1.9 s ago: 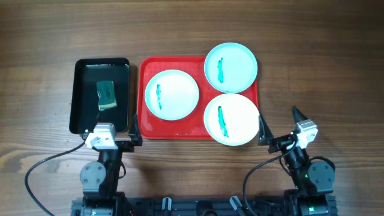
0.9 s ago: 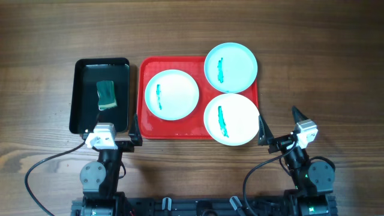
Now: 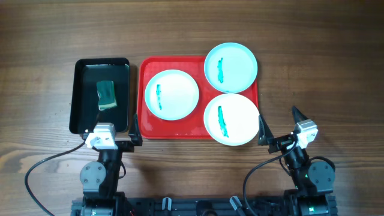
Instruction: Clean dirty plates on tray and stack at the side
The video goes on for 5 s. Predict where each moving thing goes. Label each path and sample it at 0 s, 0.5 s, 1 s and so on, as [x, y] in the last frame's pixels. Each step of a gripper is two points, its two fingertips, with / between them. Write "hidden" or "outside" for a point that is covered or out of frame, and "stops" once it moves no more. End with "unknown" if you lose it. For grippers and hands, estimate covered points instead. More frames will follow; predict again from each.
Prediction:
green and yellow sponge: [106, 95] [106, 95] [106, 95] [106, 95] [106, 95] [106, 95] [106, 95] [106, 95] [107, 96] [109, 94] [127, 79]
robot's left gripper: [101, 115]/[133, 113] [104, 111]/[136, 112] [95, 92]/[130, 92] [102, 70]/[134, 65] [99, 70]/[131, 64] [87, 83]/[114, 71] [96, 87]/[113, 80] [95, 93]/[111, 88] [104, 98]/[110, 96] [111, 94]/[111, 94] [110, 74]/[110, 74]
robot's right gripper: [261, 115]/[292, 107] [258, 116]/[289, 106] [258, 88]/[290, 75] [246, 60]/[275, 54] [203, 65]/[220, 65] [193, 86]/[199, 87] [197, 90]/[197, 90] stops

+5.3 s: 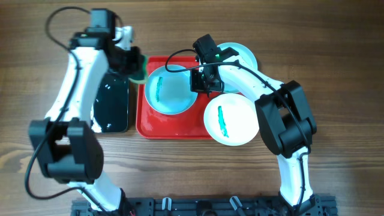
green and yellow sponge: [139, 70] [154, 85] [169, 101] [159, 81] [162, 77] [161, 82] [160, 89] [173, 86] [157, 94] [133, 87] [109, 76]
light blue plate: [171, 89] [171, 91] [172, 92] [170, 84] [170, 86] [169, 92] [167, 94] [166, 92] [166, 92] [172, 88] [179, 83]
robot's left gripper: [140, 68]/[140, 68] [157, 85]/[157, 85] [170, 100]/[170, 100] [154, 77]/[154, 77] [176, 90]/[176, 90] [159, 81]/[159, 81] [162, 88]/[162, 88] [180, 90]/[180, 90] [151, 91]/[151, 91] [134, 71]/[134, 71] [108, 72]/[108, 72]
robot's right gripper: [195, 90]/[195, 90] [194, 90]/[194, 90] [195, 90]/[195, 90] [193, 90]/[193, 90] [195, 90]/[195, 90] [193, 90]/[193, 90] [191, 92]/[191, 92] [189, 92]/[190, 92] [189, 92]/[190, 92] [189, 92]/[189, 92] [204, 77]/[204, 76]

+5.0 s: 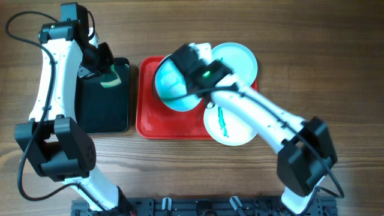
green and yellow sponge: [109, 76] [110, 75] [111, 75] [117, 73] [129, 71] [139, 68] stops
light blue plate: [179, 83] [177, 85] [176, 87] [197, 88] [252, 88] [296, 88] stops
white plate: [232, 119] [232, 119] [232, 119] [232, 119] [232, 119] [232, 119] [232, 119] [232, 119] [232, 119] [231, 119] [198, 102]
robot's left gripper: [108, 72]/[108, 72] [108, 72]/[108, 72] [108, 72]/[108, 72] [123, 70]/[124, 70] [138, 64]/[138, 64] stops
robot's right gripper: [204, 77]/[204, 76] [198, 65]/[198, 65] [189, 71]/[189, 71] [243, 56]/[243, 56] [323, 93]/[323, 94] [313, 107]/[319, 112] [277, 97]/[285, 100] [256, 121]/[264, 123] [256, 118]/[262, 120] [258, 121]/[259, 121] [227, 108]/[227, 108]

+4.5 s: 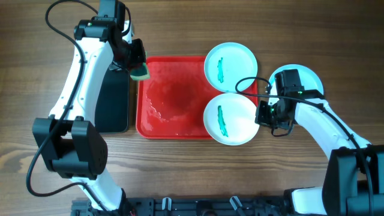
green and yellow sponge: [139, 69] [139, 69] [139, 69] [140, 70] [154, 78] [170, 92] [165, 86] [163, 81] [173, 81] [170, 87] [168, 93]
white plate: [231, 119] [198, 102] [185, 96] [179, 94] [175, 93] [175, 94] [174, 90] [173, 87] [173, 91] [172, 94] [171, 96]
robot's left gripper: [138, 64]/[138, 64] [138, 64]/[138, 64] [138, 63]/[138, 63] [138, 63]/[138, 62] [161, 77]/[161, 77] [173, 94]/[173, 94] [159, 90]/[159, 90] [170, 79]/[170, 79] [182, 103]/[182, 103] [165, 87]/[165, 87] [169, 99]/[169, 99]
robot's right gripper: [258, 121]/[259, 121] [227, 108]/[227, 108] [206, 100]/[209, 101] [200, 95]/[202, 95] [200, 97]/[200, 97] [199, 97]/[199, 97] [198, 96]/[199, 96] [198, 96]/[198, 96] [198, 96]/[198, 96] stops

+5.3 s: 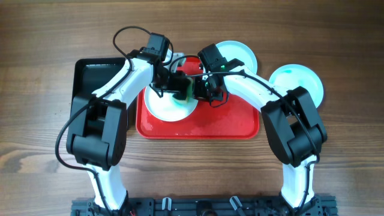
green and yellow sponge: [183, 90] [138, 77] [113, 76] [109, 78] [110, 79] [114, 79] [121, 77] [125, 77] stops
white plate: [171, 96] [172, 98] [188, 87] [196, 78] [184, 86] [209, 91] [266, 86] [299, 85] [296, 88] stops
pale mint plate: [230, 66] [230, 66] [230, 66] [230, 66] [230, 66] [230, 66] [230, 66] [230, 66] [230, 66] [220, 80] [203, 104]
robot's left gripper: [184, 88]/[184, 88] [140, 80]/[140, 80] [105, 70]/[105, 70] [107, 75]/[107, 75] [107, 75]/[107, 75] [111, 75]/[112, 74] [123, 71]/[123, 71] stops
robot's right gripper: [196, 97]/[196, 98] [195, 98]/[195, 98] [215, 80]/[216, 80] [214, 72]/[214, 71] [208, 70]/[208, 70] [229, 70]/[229, 70] [325, 84]/[325, 85] [317, 94]/[327, 102] [255, 75]/[261, 77] [247, 86]/[247, 87] [218, 100]/[233, 100]

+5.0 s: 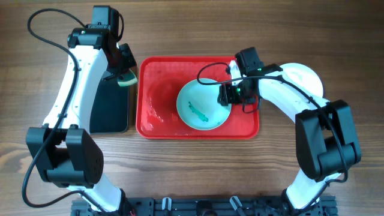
green and yellow sponge: [125, 76] [125, 76] [125, 76] [125, 76] [142, 79] [158, 82] [175, 86] [171, 87] [173, 89] [184, 92] [190, 84]
pale mint plate: [203, 104] [204, 104] [194, 78] [185, 86] [184, 88] [184, 89] [184, 91] [182, 91] [182, 91] [182, 93] [181, 94]
robot's left gripper: [123, 70]/[123, 70] [123, 70]/[123, 70] [123, 70]/[123, 70] [124, 70]/[124, 70] [136, 65]/[136, 65] [169, 79]/[169, 79] [181, 86]/[181, 86] [177, 94]/[177, 94] [173, 75]/[173, 75] [186, 99]/[186, 99] [190, 79]/[190, 79]
robot's right gripper: [218, 100]/[233, 100] [220, 88]/[226, 85] [219, 80]/[219, 80] [208, 90]/[212, 92] [208, 90]/[209, 90] [207, 97]/[207, 97] [207, 98]/[207, 98] stops

